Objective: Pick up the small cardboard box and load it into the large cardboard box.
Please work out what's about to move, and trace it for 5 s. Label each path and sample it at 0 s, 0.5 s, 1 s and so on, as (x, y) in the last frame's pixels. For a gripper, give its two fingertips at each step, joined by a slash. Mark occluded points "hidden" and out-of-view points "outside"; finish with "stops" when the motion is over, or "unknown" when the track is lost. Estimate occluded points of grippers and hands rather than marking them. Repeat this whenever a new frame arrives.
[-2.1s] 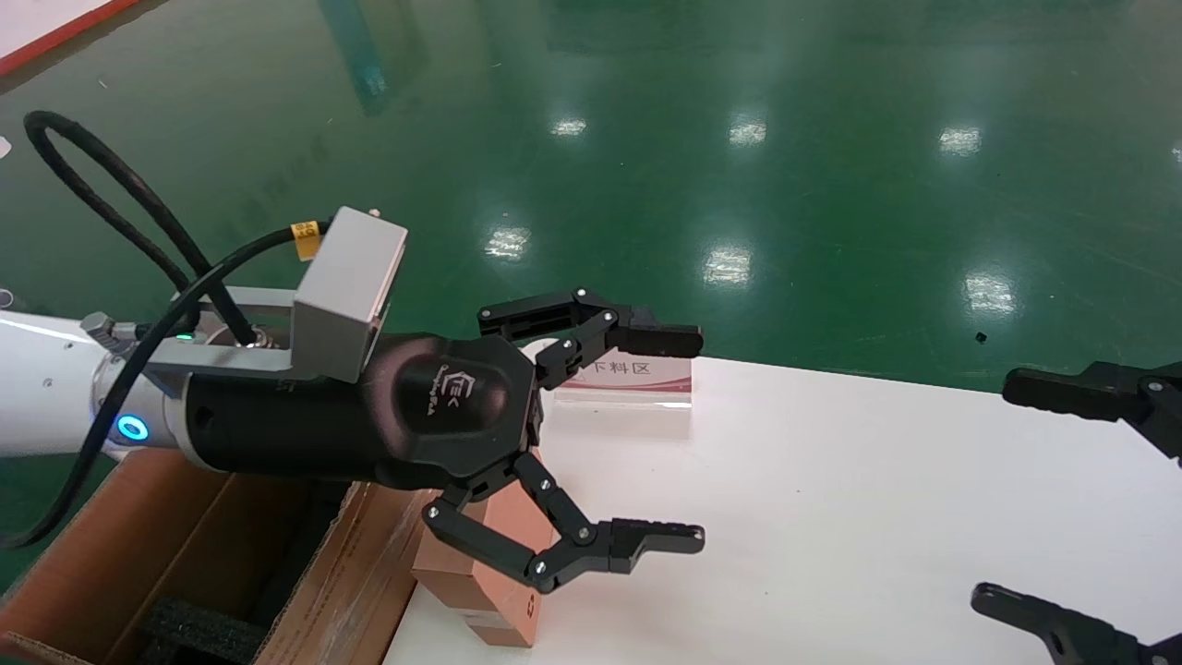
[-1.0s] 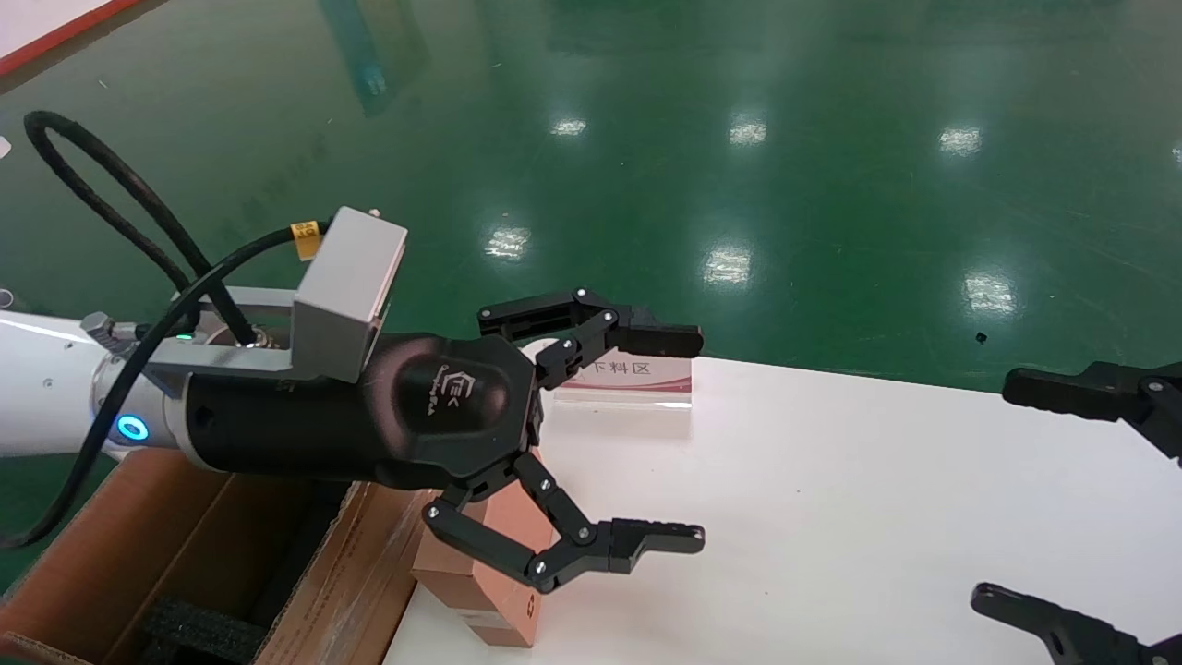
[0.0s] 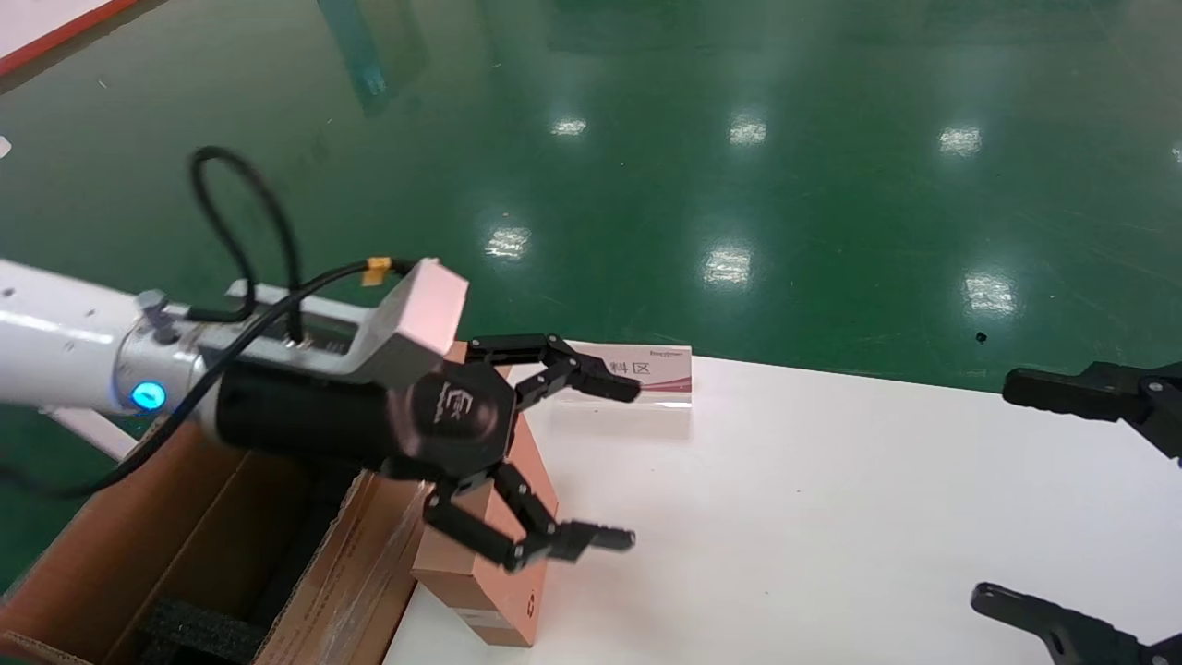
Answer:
robot's left gripper: (632, 515)/(639, 386) (611, 465)/(607, 373) (593, 449)/(573, 367) (568, 455)/(540, 378) (530, 514)/(496, 439) (511, 549)/(476, 473) (500, 549)/(464, 475) (520, 542)/(482, 472) (517, 533)/(480, 465) stops

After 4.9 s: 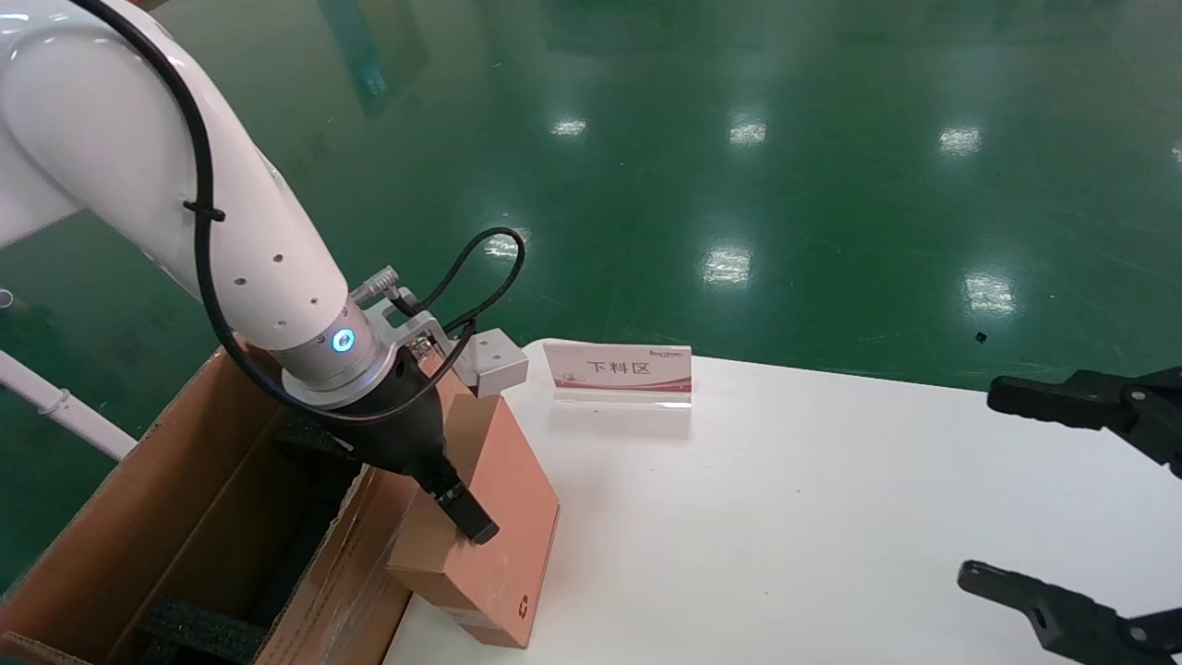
small cardboard box: (476, 525) (475, 526) (473, 526) (435, 372) (283, 260) (161, 353) (168, 431) (170, 476) (167, 471) (163, 466) (171, 473)
robot's left gripper: (515, 528)/(482, 468) (511, 520)/(490, 480) (509, 506)/(496, 482) (489, 341)/(472, 319) (282, 228)/(262, 205) (181, 350)/(161, 332) (186, 426)/(166, 411) (198, 449)/(179, 435) (186, 454)/(165, 441) (193, 440)/(173, 426) (205, 440)/(185, 427)
robot's right gripper: outside outside/(1178, 534) (1148, 631)/(1156, 565) (1154, 655)/(1166, 549) outside outside stops

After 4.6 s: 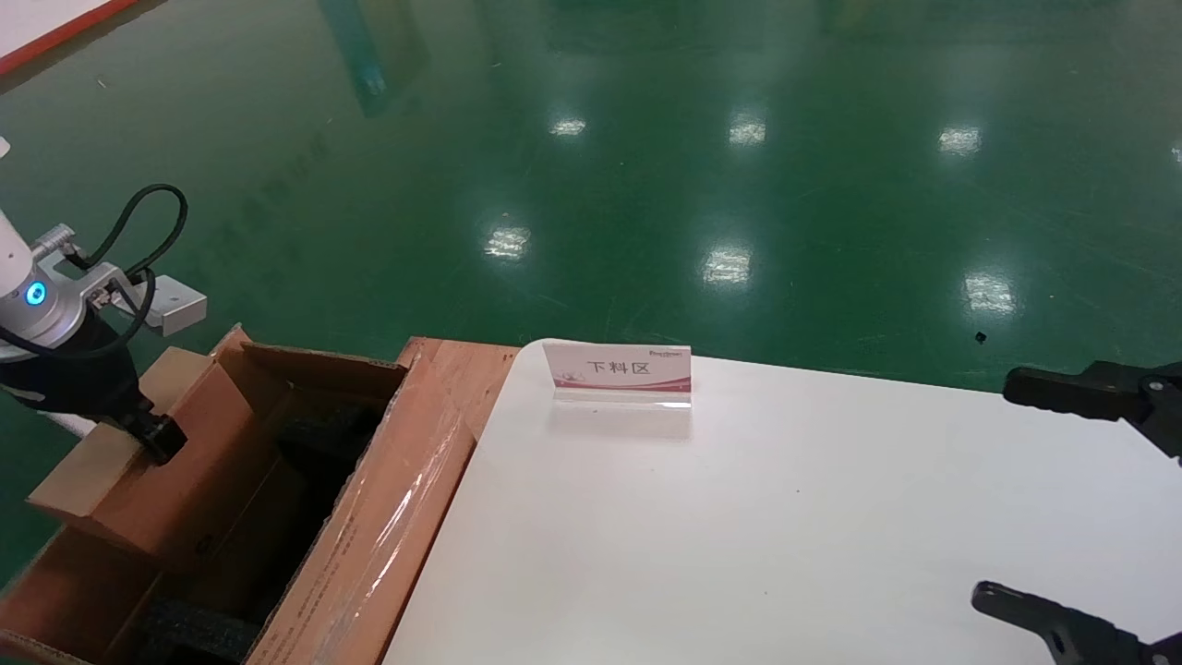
small cardboard box: (163, 465) (173, 475) (180, 489) (181, 505) (194, 516) (250, 544) (260, 562) stops
robot's left gripper: (196, 437)/(176, 423) (207, 444)/(187, 431) (215, 464)/(196, 451) (206, 478)/(186, 466) (205, 482)/(183, 468) (226, 474)/(188, 448) (323, 395)/(279, 354) (400, 360)/(356, 314) (519, 407)/(487, 346) (635, 470)/(615, 385) (710, 520)/(702, 396)

